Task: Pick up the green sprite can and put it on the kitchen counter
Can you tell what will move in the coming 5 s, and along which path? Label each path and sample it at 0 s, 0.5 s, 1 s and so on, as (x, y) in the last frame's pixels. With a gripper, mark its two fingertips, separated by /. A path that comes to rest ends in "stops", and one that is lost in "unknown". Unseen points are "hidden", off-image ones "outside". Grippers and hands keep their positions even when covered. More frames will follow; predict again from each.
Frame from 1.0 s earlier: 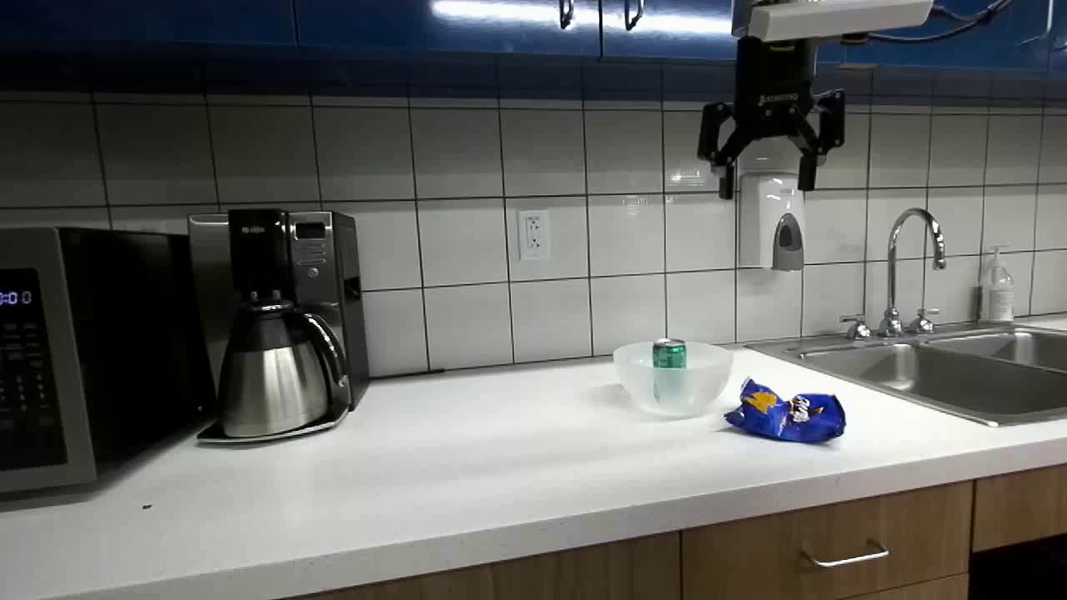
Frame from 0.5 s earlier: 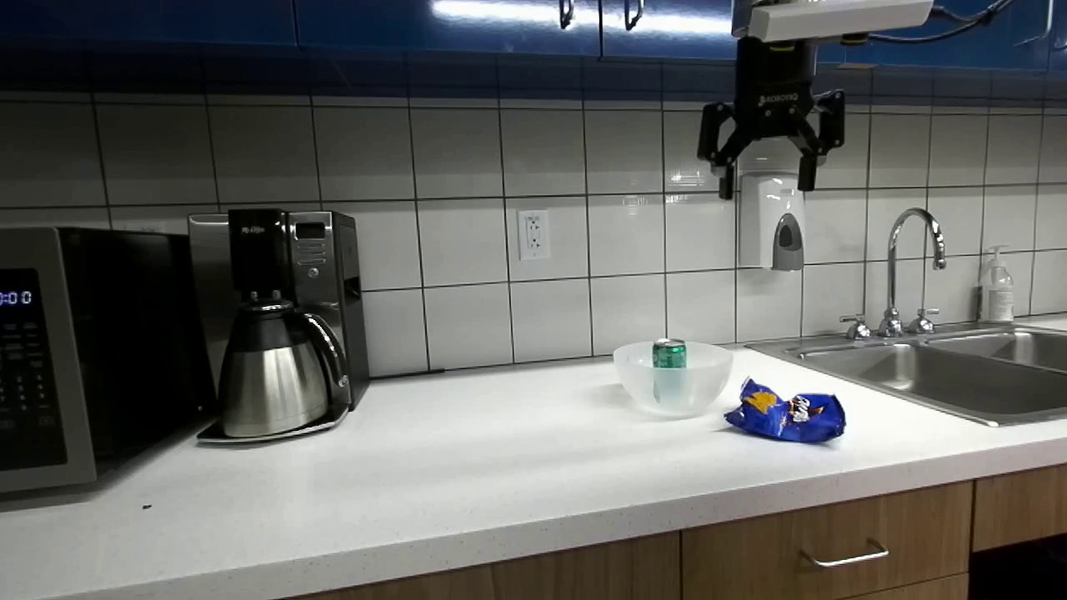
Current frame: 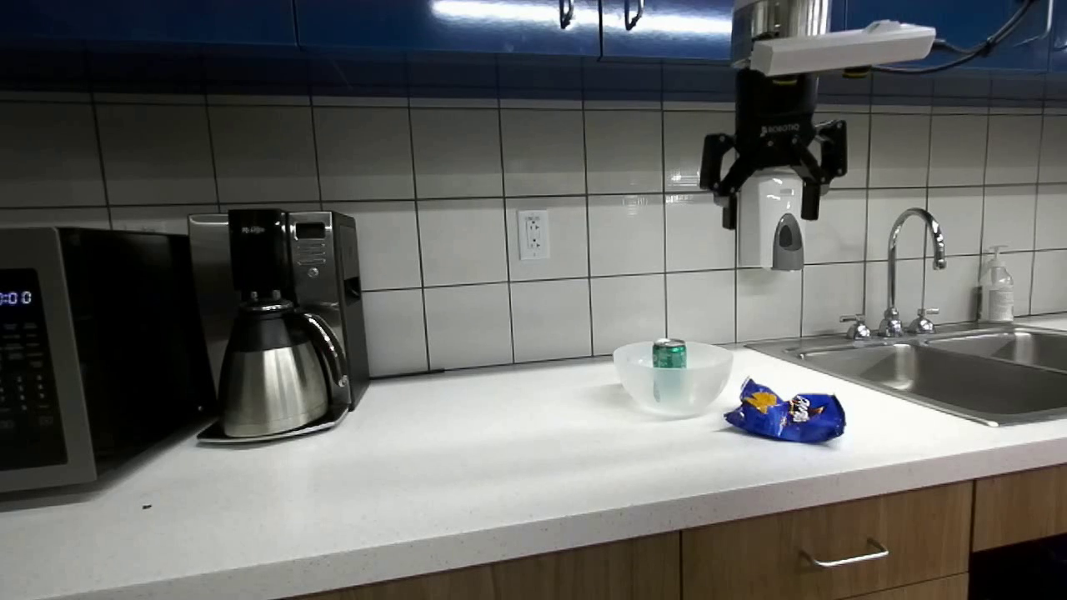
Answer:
gripper: (804, 217)/(733, 226) (801, 285)/(734, 296) (798, 322)/(733, 333) (781, 332)/(721, 340) (752, 334)/(696, 341) (727, 339)/(673, 343) (712, 342)/(660, 345) (703, 348)/(652, 351) (702, 353)/(652, 356) (703, 360)/(653, 363) (693, 369)/(658, 372)

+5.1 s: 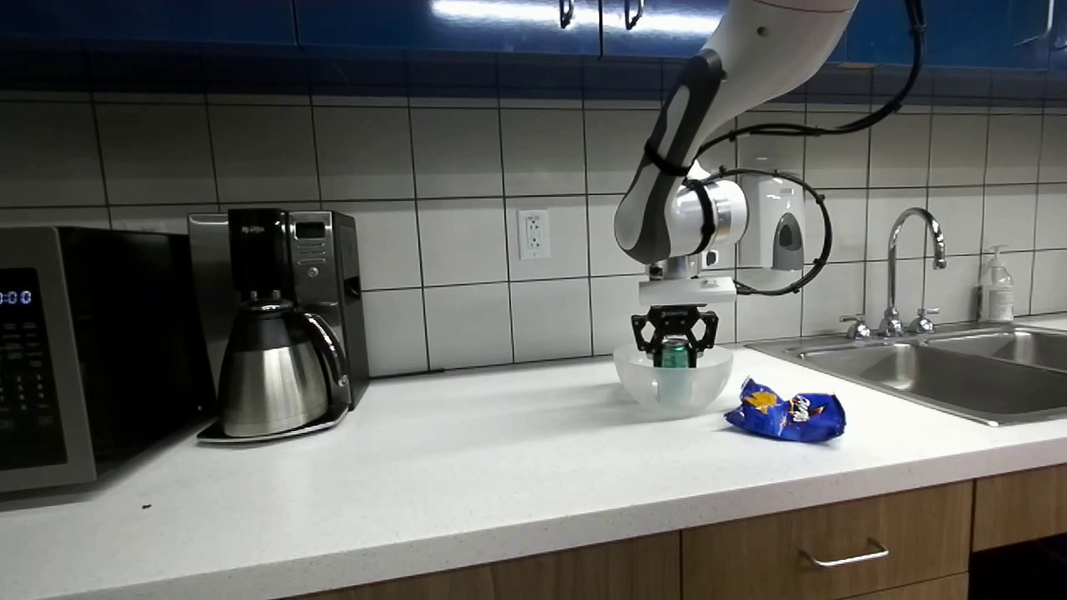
green sprite can: (672, 372) (667, 353) (661, 312) (667, 290) (687, 302) (704, 331) (719, 365) (725, 390) (728, 412) stops
gripper: (692, 370)/(658, 372) (683, 356)/(650, 357) (679, 312)/(647, 315) (681, 281)/(646, 283) (706, 296)/(667, 299) (731, 328)/(688, 334) (741, 361)/(698, 368) (742, 389)/(700, 396) (749, 407)/(707, 415) (746, 409)/(702, 417) (746, 390)/(684, 401)

